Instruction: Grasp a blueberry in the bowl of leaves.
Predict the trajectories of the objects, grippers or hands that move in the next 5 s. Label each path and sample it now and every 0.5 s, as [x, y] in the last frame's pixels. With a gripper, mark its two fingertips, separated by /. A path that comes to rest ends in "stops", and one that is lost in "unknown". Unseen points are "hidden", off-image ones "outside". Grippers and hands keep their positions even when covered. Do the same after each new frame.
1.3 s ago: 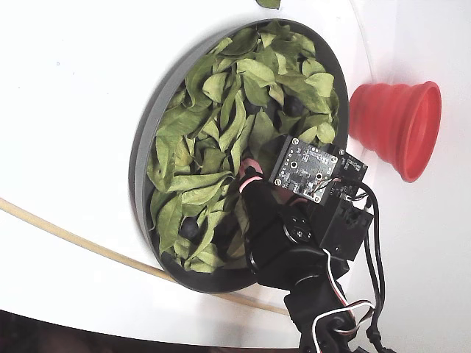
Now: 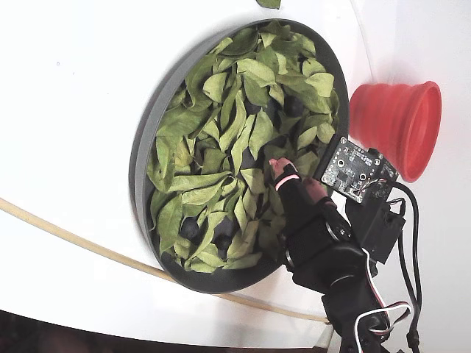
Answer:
gripper: [307, 176]/[293, 166] [310, 176]/[297, 166] [314, 172]/[302, 161] [310, 171]/[299, 159] [304, 171]/[293, 159] [297, 169]/[288, 157] [297, 165]/[289, 153] [291, 166]/[285, 156] [285, 167]/[280, 156] [277, 171]/[274, 165] [266, 179]/[264, 177]

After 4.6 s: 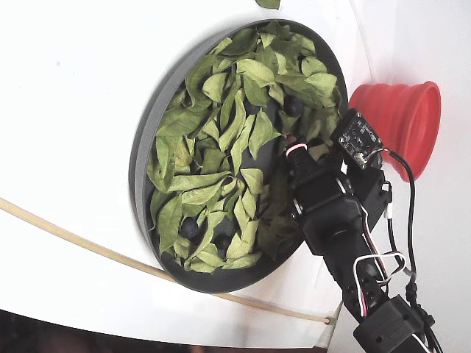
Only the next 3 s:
gripper: [274, 173]/[271, 168] [265, 181]/[264, 179] [268, 186]/[267, 184] [275, 185]/[274, 183] [285, 180]/[284, 178] [320, 167]/[319, 165] [342, 163]/[341, 161]

